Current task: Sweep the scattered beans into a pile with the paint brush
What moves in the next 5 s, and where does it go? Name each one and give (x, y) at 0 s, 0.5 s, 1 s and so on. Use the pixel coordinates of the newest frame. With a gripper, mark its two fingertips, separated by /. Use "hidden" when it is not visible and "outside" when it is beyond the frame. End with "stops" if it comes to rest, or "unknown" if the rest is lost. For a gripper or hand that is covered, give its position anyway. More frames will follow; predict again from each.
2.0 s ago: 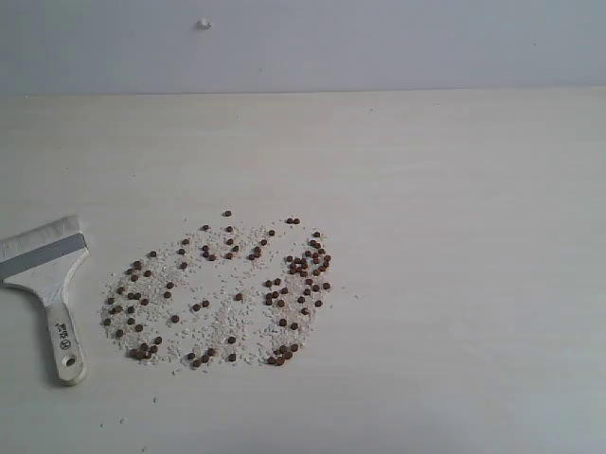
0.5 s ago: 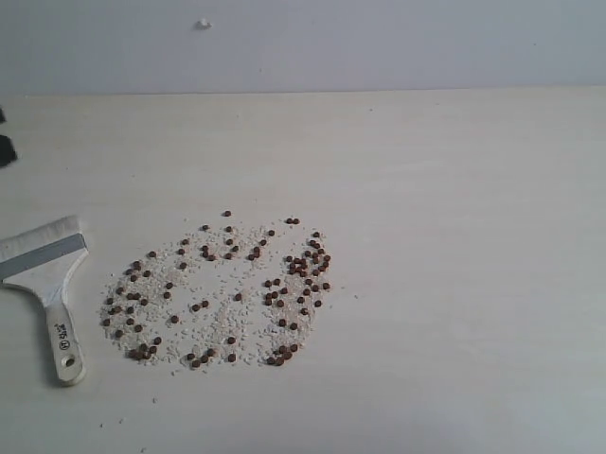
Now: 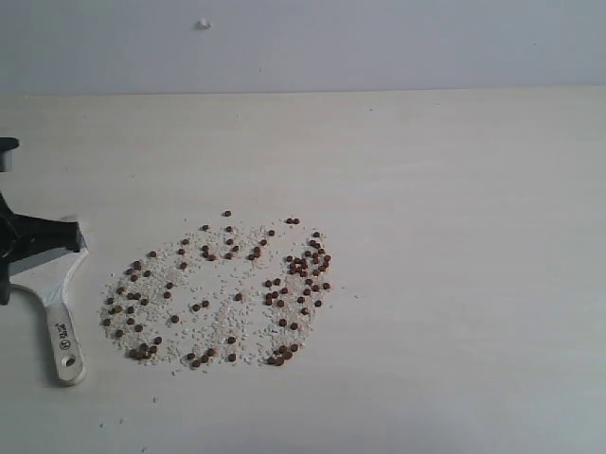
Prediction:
white paint brush: (50, 284) (50, 284) (50, 284) (50, 284) (50, 284) (44, 288) (49, 281) (66, 248) (83, 222) (98, 201) (116, 188)
robot's left gripper: (12, 298)/(13, 298) (34, 317)/(93, 289) (40, 344)/(99, 319) (50, 343)/(105, 317) (32, 353)/(89, 325) (38, 350)/(79, 331) (42, 339)/(76, 329) (50, 284)/(84, 279) (57, 246)/(89, 245) (62, 211)/(94, 212) (76, 184)/(106, 187)

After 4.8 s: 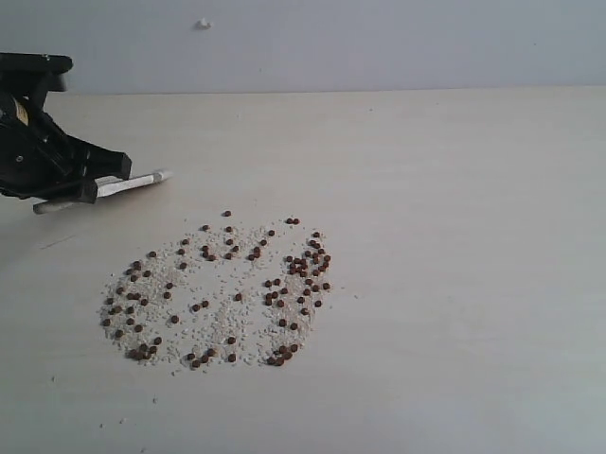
white paint brush: (108, 189) (128, 185) (147, 181) (163, 178) (166, 178) (173, 177) (179, 177) (185, 177) (189, 176) (190, 174) (188, 170)
robot's left gripper: (70, 195)/(101, 196) (83, 161)/(112, 164) (116, 167)/(142, 171) (119, 162)/(146, 166) (124, 162)/(150, 165) (130, 163)/(156, 166) (141, 164)/(166, 166) (144, 161)/(169, 163) (146, 161)/(171, 163) (145, 153)/(170, 155) (144, 148)/(169, 150)
robot's right gripper: outside outside (400, 102)/(401, 101) (244, 183)/(248, 142) (183, 186)/(185, 146) (164, 198)/(165, 157) (163, 195)/(165, 154) (171, 193)/(173, 156) (152, 215)/(150, 178) (161, 198)/(161, 161) (159, 196)/(163, 154)

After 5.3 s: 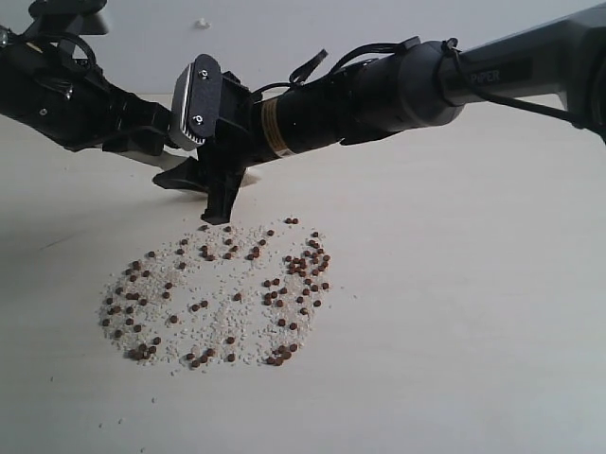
white paint brush: (187, 168) (184, 182) (178, 145) (172, 109) (168, 81) (176, 91) (194, 84) (277, 49) (335, 78) (341, 116) (347, 155)
robot's left gripper: (145, 145)/(170, 147) (145, 145)/(170, 148) (124, 108)/(180, 117) outside/(77, 8) outside outside outside outside outside stops
robot's right gripper: (153, 182)/(160, 141) (153, 175)/(155, 162) (154, 172)/(154, 160) (143, 133)/(143, 120) (124, 45)/(127, 31) (125, 41)/(131, 28) (126, 40)/(132, 28) outside (311, 41)/(319, 33) (294, 46)/(298, 35) (344, 125)/(352, 117)

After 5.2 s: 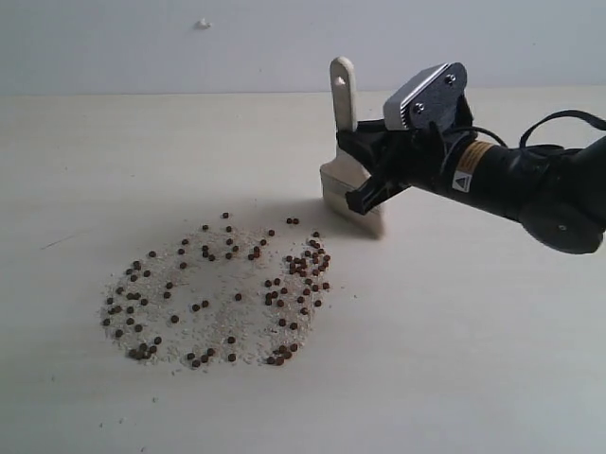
white paint brush: (349, 170) (318, 153) (287, 136) (256, 118) (226, 158) (197, 197) (188, 189) (160, 158) (109, 206) (124, 214) (106, 124)
brown beans and white grains: (218, 294) (216, 297) (213, 299) (211, 302) (211, 303) (211, 305) (211, 310) (211, 311) (211, 311) (214, 314) (215, 316)
robot's right gripper: (337, 138)/(344, 131) (273, 169)/(282, 163) (241, 167)/(252, 162) (225, 88)/(235, 77) (178, 136)/(179, 124) (174, 187)/(174, 177) (171, 193)/(170, 183) (143, 143)/(140, 130) (86, 198)/(82, 186) (101, 193)/(102, 186) (77, 72)/(81, 67)

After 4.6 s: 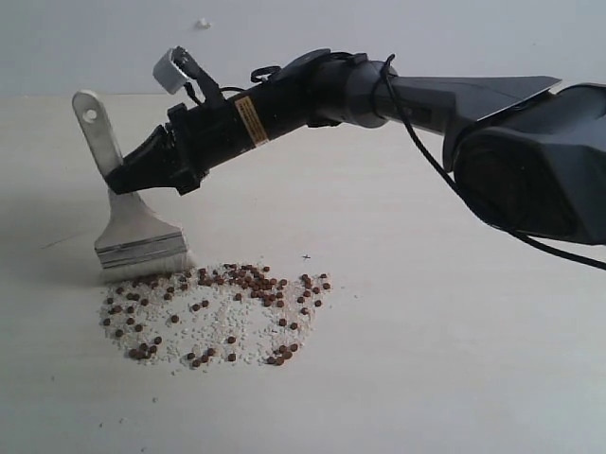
white paint brush: (131, 213) (99, 102) (79, 50) (169, 70) (74, 161) (52, 236) (79, 258) (110, 262) (141, 252) (114, 252) (130, 282)
brown beans and white grains: (215, 315) (215, 316) (215, 316) (215, 316) hidden (215, 316) (216, 316) (227, 315) (239, 313) (242, 312) (246, 312)
robot's right gripper: (111, 185)/(112, 180) (69, 28)/(75, 25) outside (198, 24)/(211, 24) (55, 123)/(72, 122) (14, 202)/(31, 200) (60, 219)/(75, 218) (89, 224)/(103, 221) (120, 217)/(133, 213) (126, 193)/(139, 190) (100, 250)/(116, 246)

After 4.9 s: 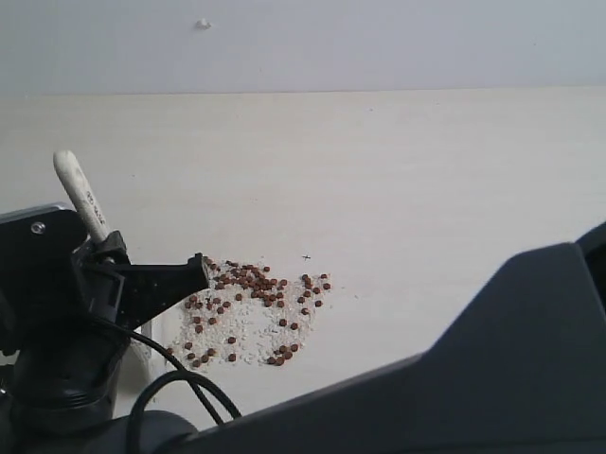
white paint brush: (120, 282) (168, 284) (110, 311) (128, 305) (138, 267) (158, 291) (150, 361) (191, 351) (200, 281) (246, 183) (304, 228)
brown beans and white grains: (244, 312) (251, 309) (251, 309) (251, 309) (252, 309) (252, 309) (252, 309) (252, 309) (253, 299) stops
robot's right gripper: (97, 246)/(113, 242) (138, 244)/(153, 239) (67, 234)/(85, 228) (104, 268)/(120, 262) (96, 245)/(112, 237) (78, 248)/(92, 231) (99, 378)/(102, 355) (170, 339)/(172, 324) (178, 255)/(182, 244) (170, 179)/(175, 169) (355, 163)/(370, 159)

